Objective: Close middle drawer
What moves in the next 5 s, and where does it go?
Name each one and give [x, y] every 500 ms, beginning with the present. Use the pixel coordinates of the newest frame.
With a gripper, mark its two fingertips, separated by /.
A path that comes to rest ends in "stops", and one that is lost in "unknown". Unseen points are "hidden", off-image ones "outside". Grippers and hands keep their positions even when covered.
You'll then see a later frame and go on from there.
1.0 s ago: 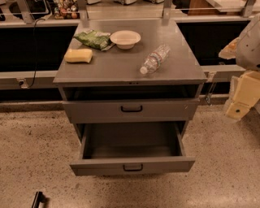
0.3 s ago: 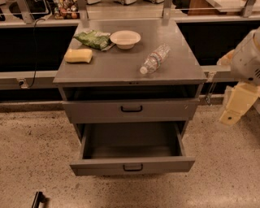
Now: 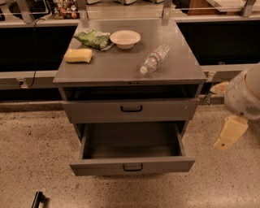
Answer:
robot gripper: [211, 90]/[219, 148] [207, 99]/[214, 155] [199, 110]/[204, 158] [198, 115]/[198, 166] [190, 125]/[189, 174] [174, 137]/[175, 183] [171, 139]/[173, 183] [167, 160]/[169, 187] [164, 174]/[165, 183] [163, 181]/[164, 184] [162, 184]/[162, 186]

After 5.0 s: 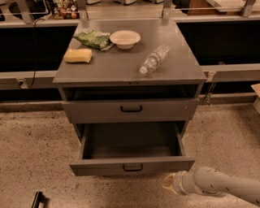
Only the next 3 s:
grey drawer with black handle: [132, 150] [132, 150] [132, 148] [132, 145] [132, 141] [131, 137] [131, 136]
robot gripper: [162, 184]/[162, 186] [159, 180]/[160, 182] [157, 172]/[157, 174] [155, 163]/[156, 165] [154, 154]/[155, 156] [157, 147]/[158, 149] [160, 145]/[160, 147]

